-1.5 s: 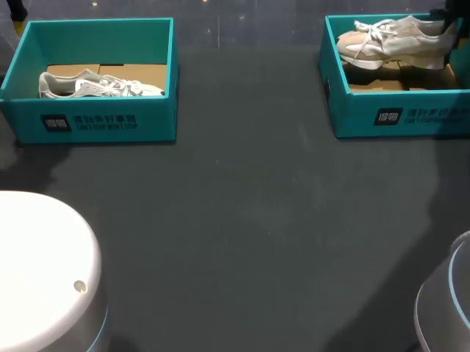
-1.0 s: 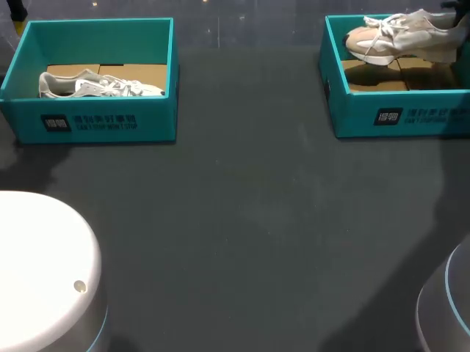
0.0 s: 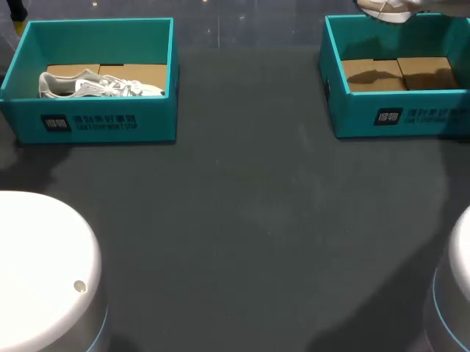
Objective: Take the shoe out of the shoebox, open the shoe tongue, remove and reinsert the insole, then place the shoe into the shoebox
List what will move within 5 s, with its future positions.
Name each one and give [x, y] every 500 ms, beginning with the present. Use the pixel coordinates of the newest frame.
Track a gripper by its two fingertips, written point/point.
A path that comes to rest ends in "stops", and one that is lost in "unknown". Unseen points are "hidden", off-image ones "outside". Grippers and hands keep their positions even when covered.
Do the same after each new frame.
beige and white sneaker: [421, 1] [386, 20] [352, 38] [318, 61] [285, 102] [251, 144] [254, 144] [243, 206] [248, 225] [252, 223] [254, 221]
black and blue insole: hidden hidden hidden hidden hidden [258, 145] [261, 147] [250, 208] [254, 227] [258, 224] [261, 223]
robot's right gripper: outside outside [427, 15]/[436, 14] [388, 62]/[397, 61] [357, 106]/[366, 105] [324, 138]/[332, 138] [326, 142]/[335, 141] [314, 200]/[323, 200] [315, 221]/[323, 220] [318, 220]/[326, 219] [320, 221]/[327, 220]

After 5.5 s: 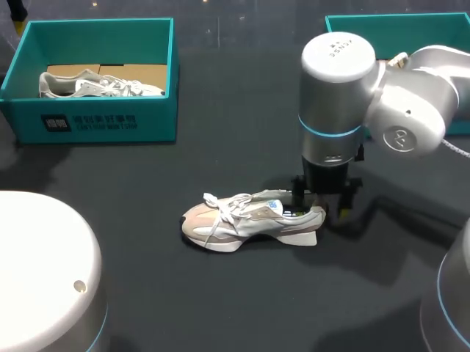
robot's right gripper: [303, 218]/[335, 216] [301, 202]/[341, 195] [320, 193]/[352, 180] [356, 200]/[371, 180] [376, 213]/[383, 184] [378, 220]/[384, 187] [379, 233]/[382, 197] [378, 233]/[384, 199] [372, 234]/[376, 201] [364, 234]/[368, 201] [350, 234]/[352, 201]

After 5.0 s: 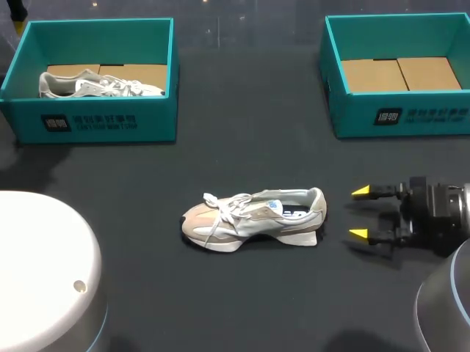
robot's left gripper: [16, 31]/outside [16, 31]/outside [16, 31]/outside [16, 31]/outside [16, 31]/outside [16, 31]/outside [16, 31]/outside [16, 31]/outside [25, 34]/outside [50, 55]/[4, 67] [74, 67]/[40, 87]
robot's right gripper: [350, 234]/[352, 201] [335, 233]/[336, 201] [320, 233]/[321, 200] [310, 234]/[310, 202] [301, 236]/[302, 204] [293, 238]/[293, 206] stops

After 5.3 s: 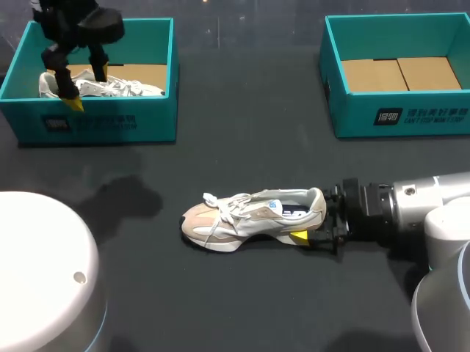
robot's left gripper: [99, 83]/[78, 109] [95, 87]/[98, 115] [127, 124]/[156, 149] [130, 135]/[173, 151] [173, 156]/[219, 164] [194, 167]/[240, 171] [224, 176]/[268, 181] [244, 191]/[284, 196] [256, 199]/[292, 205] [250, 206]/[279, 214] [250, 206]/[271, 213]

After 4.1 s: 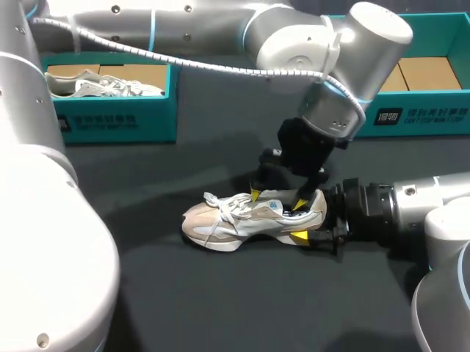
robot's left gripper: [255, 200]/[291, 206] [248, 206]/[276, 215] [250, 205]/[271, 212] [251, 200]/[263, 204] [241, 195]/[243, 195] [207, 201]/[209, 201] [188, 216]/[200, 217] [172, 214]/[206, 218] [186, 179]/[223, 184] [221, 162]/[238, 168] [237, 158]/[237, 158]

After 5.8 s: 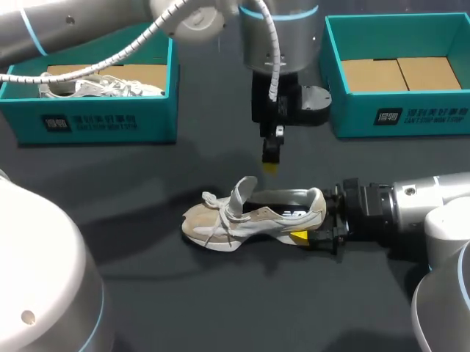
black and blue insole: [261, 221] [261, 221] [261, 221] [261, 221] [261, 221] [261, 221] [261, 222] [261, 223] [261, 221] [261, 217] [262, 212]
robot's left gripper: [271, 171]/[271, 171] [284, 193]/[284, 193] [284, 196]/[284, 196] [282, 207]/[282, 207] [284, 215]/[284, 215] [278, 225]/[278, 225] [271, 225]/[270, 231] [273, 220]/[273, 231] [271, 219]/[271, 220] [267, 217]/[267, 218] [263, 207]/[263, 208]

